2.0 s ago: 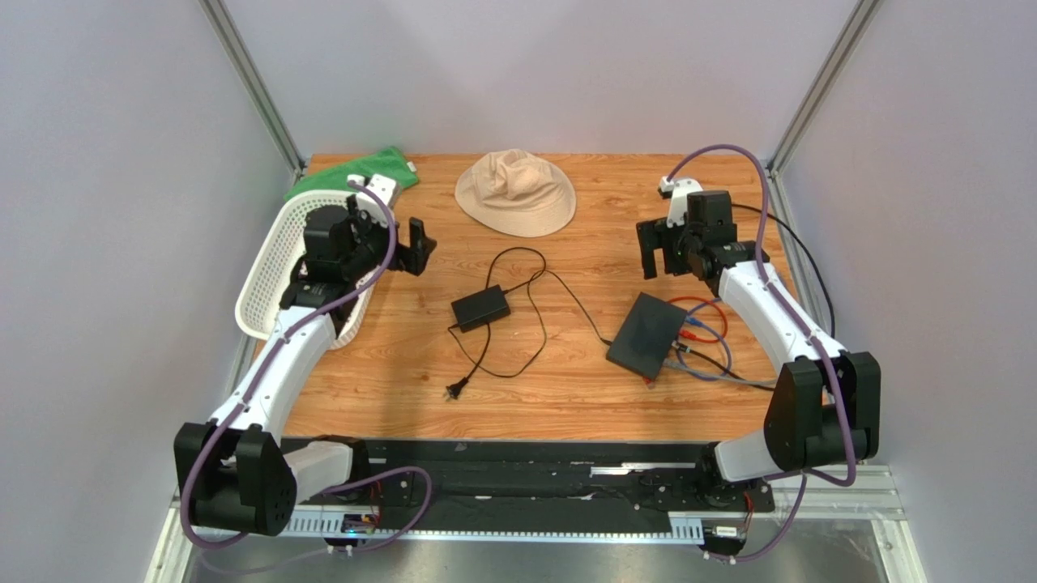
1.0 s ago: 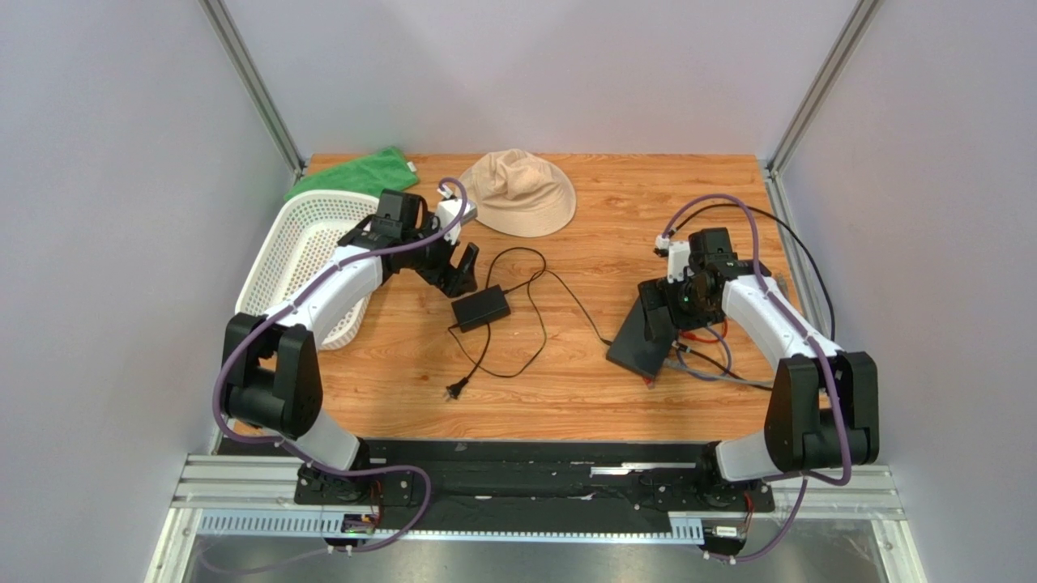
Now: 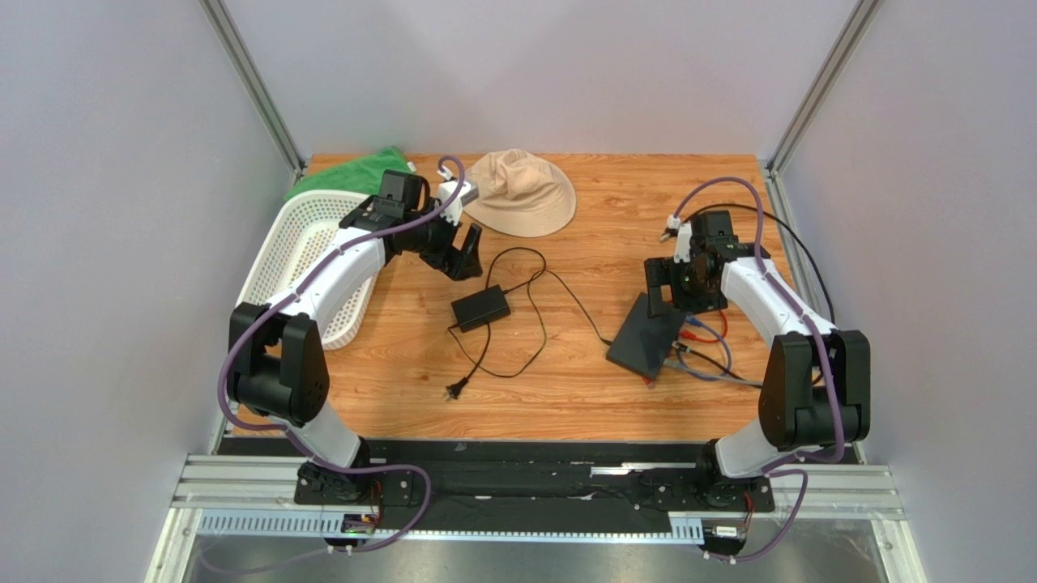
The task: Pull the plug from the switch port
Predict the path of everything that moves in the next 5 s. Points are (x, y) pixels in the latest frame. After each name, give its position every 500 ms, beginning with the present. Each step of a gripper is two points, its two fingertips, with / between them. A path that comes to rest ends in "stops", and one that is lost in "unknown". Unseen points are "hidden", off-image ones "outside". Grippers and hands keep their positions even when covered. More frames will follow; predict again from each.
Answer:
black network switch: (646, 335) (641, 333) (603, 317) (595, 316) stops
red ethernet cable: (695, 324) (689, 321) (647, 298) (640, 295) stops
blue ethernet cable: (702, 345) (695, 341) (659, 316) stops
long black ethernet cable: (771, 306) (767, 303) (746, 278) (739, 274) stops
robot's left gripper: (455, 254)/(481, 273) (450, 255)/(477, 273) (450, 256)/(476, 274) (489, 236)/(509, 244) (520, 258)/(537, 263) (532, 286)/(545, 293) (538, 306)/(541, 330) (548, 305)/(549, 330) (551, 319)/(549, 344) (557, 324)/(555, 345) (561, 333)/(560, 352)
robot's right gripper: (649, 314)/(690, 311) (642, 313)/(679, 310) (593, 291)/(626, 285) (600, 286)/(616, 279) (605, 324)/(605, 324) (600, 318)/(600, 318) (592, 321)/(592, 321) stops

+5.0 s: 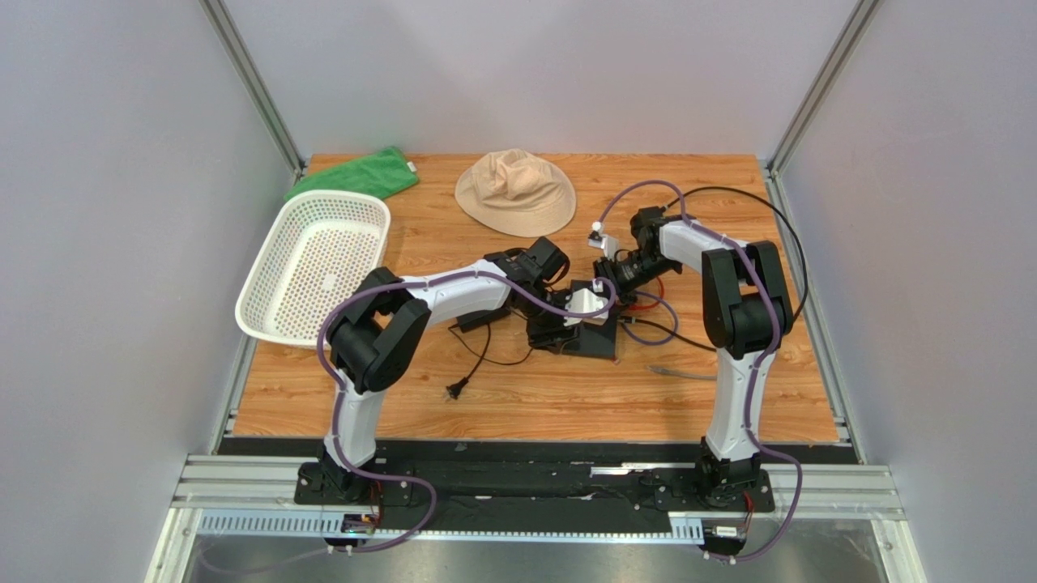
robot's left gripper: (561, 334)/(559, 353) (562, 333)/(561, 349) (561, 339)/(560, 350) (560, 345)/(560, 345) (560, 350)/(560, 350) (560, 352)/(560, 352) (561, 356)/(561, 356) (561, 354)/(561, 354) (559, 354)/(559, 354) (553, 360)/(553, 360) (550, 360)/(550, 360)

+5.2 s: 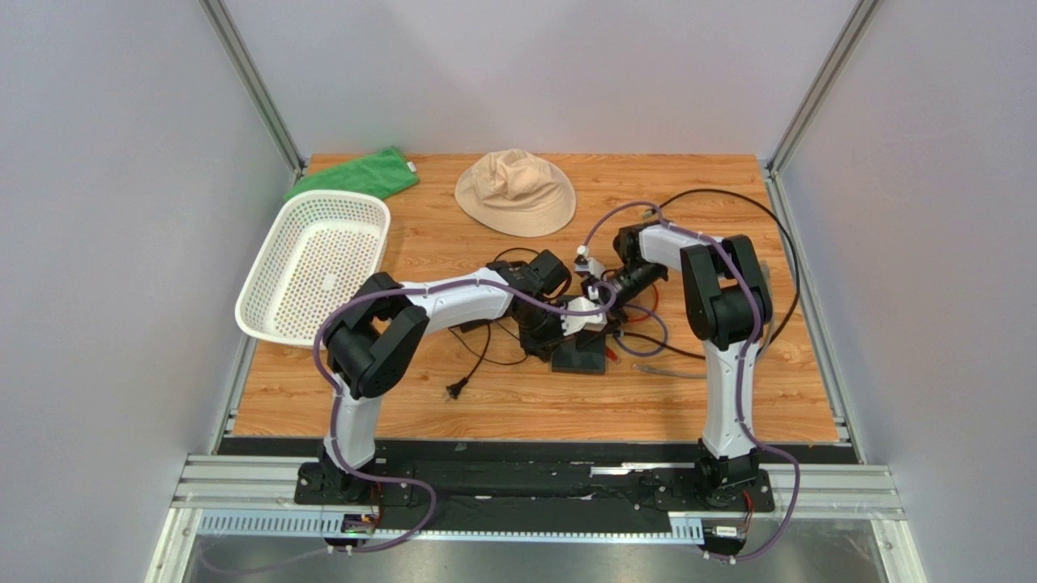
black network switch: (580, 334) (567, 328) (568, 326) (570, 324) (570, 324) (569, 325) (563, 330) (553, 338) stops
black power adapter with cord: (489, 313) (486, 309) (460, 295) (425, 274) stops
red ethernet cable: (632, 309) (625, 310) (624, 306) (621, 301) (621, 301) (621, 303) (617, 310) (609, 319) stops
blue ethernet cable: (640, 329) (630, 329) (630, 325) (630, 319) (630, 319) (629, 323) (622, 333) (614, 340) stops
long black ethernet cable: (728, 279) (720, 278) (718, 277) (716, 277) (716, 277) (716, 278) (712, 285) (703, 301) stops
grey ethernet cable: (731, 343) (718, 340) (718, 340) (718, 340) (718, 340) (718, 340) (715, 344) (708, 353) stops
robot's left gripper: (543, 358)/(543, 358) (506, 326)/(506, 326) (482, 328)/(482, 328) (443, 274)/(446, 279) (499, 260)/(509, 269) (492, 286)/(514, 302) (486, 293)/(508, 309) (528, 302)/(528, 302) (539, 325)/(539, 325) stops
robot's right gripper: (581, 344)/(581, 344) (585, 351)/(585, 351) (599, 350)/(599, 350) (645, 250)/(653, 248) (626, 233)/(651, 224) (614, 288)/(630, 284) (591, 324)/(606, 321) (600, 302)/(611, 300) (594, 308)/(602, 308) (589, 314)/(595, 314) (589, 316)/(590, 316)

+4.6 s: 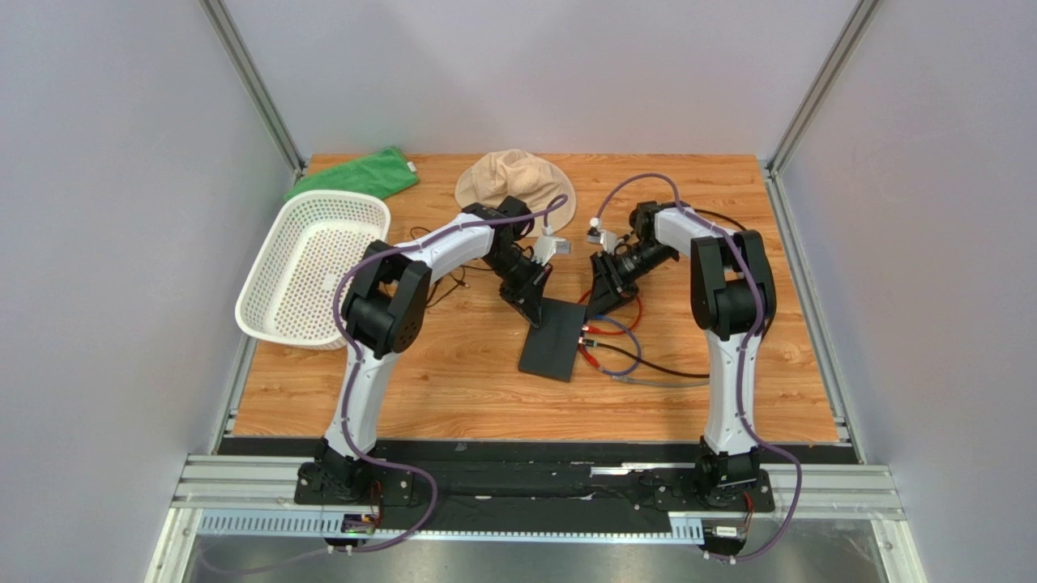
blue ethernet cable: (614, 340) (613, 340) (612, 340) (612, 340) (612, 342) (613, 345) (618, 349) (639, 345) (654, 342) stops
robot's right gripper: (588, 315)/(593, 316) (589, 316)/(590, 316) (589, 317)/(590, 317) (589, 317)/(590, 317) (590, 320)/(591, 320) (591, 321)/(592, 321) (610, 335)/(611, 335) (637, 305)/(638, 305) (653, 280)/(670, 275) (601, 322)/(611, 322) (587, 337)/(595, 338)

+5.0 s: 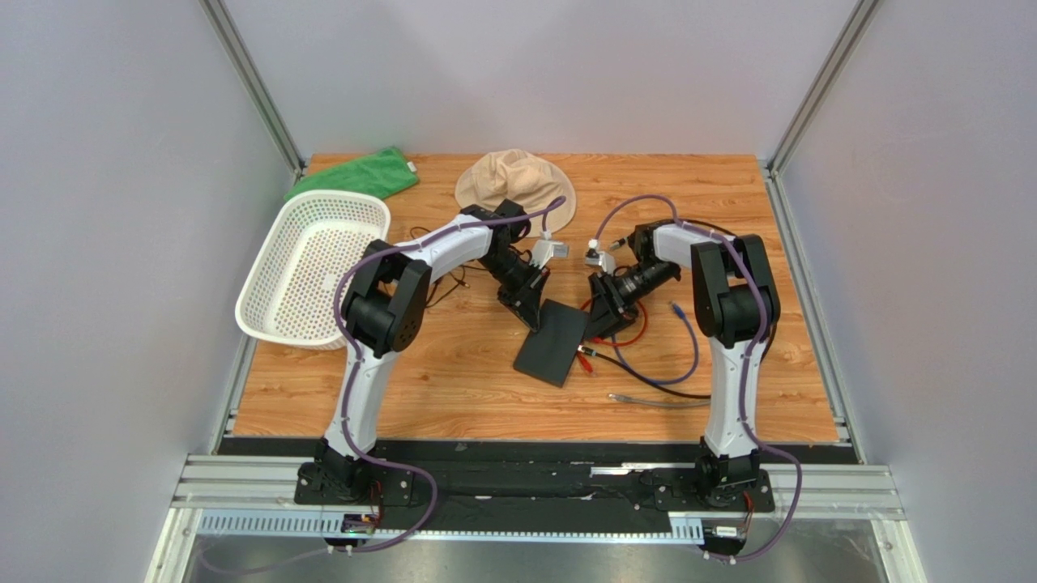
red ethernet cable: (612, 325) (612, 325) (612, 325) (612, 325) (612, 325) (612, 325) (612, 325) (613, 326) (616, 330) (617, 327) (711, 267)
blue ethernet cable: (656, 342) (656, 342) (656, 342) (656, 342) (656, 342) (656, 342) (656, 342) (657, 342) (658, 342) (661, 342) (682, 334)
robot's right gripper: (586, 337)/(594, 339) (583, 339)/(589, 341) (584, 338)/(588, 341) (589, 336)/(592, 339) (588, 336)/(593, 339) (585, 339)/(589, 341) (586, 340)/(588, 342) (586, 341)/(588, 342) (594, 344)/(595, 345) (605, 340)/(606, 340) (674, 281)/(676, 281)

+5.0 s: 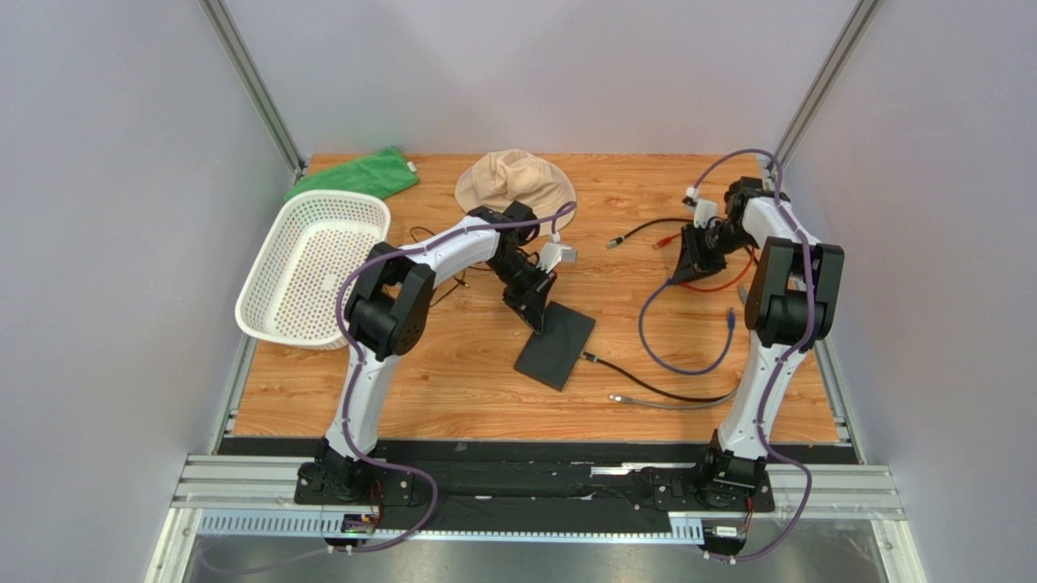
black network switch: (554, 345) (554, 345) (552, 344) (536, 336) (530, 335) stops
long black ethernet cable: (702, 314) (702, 314) (700, 313) (690, 302) (684, 298) stops
robot's left gripper: (541, 332)/(541, 332) (538, 318)/(539, 319) (519, 334)/(519, 334) (500, 338)/(500, 338) (506, 320)/(515, 329) (517, 338)/(517, 338) stops
robot's right gripper: (674, 281)/(676, 281) (650, 266)/(684, 261) (607, 311)/(614, 309) (572, 309)/(574, 309) (582, 287)/(595, 286) (570, 320)/(580, 321) (562, 334)/(569, 338) stops

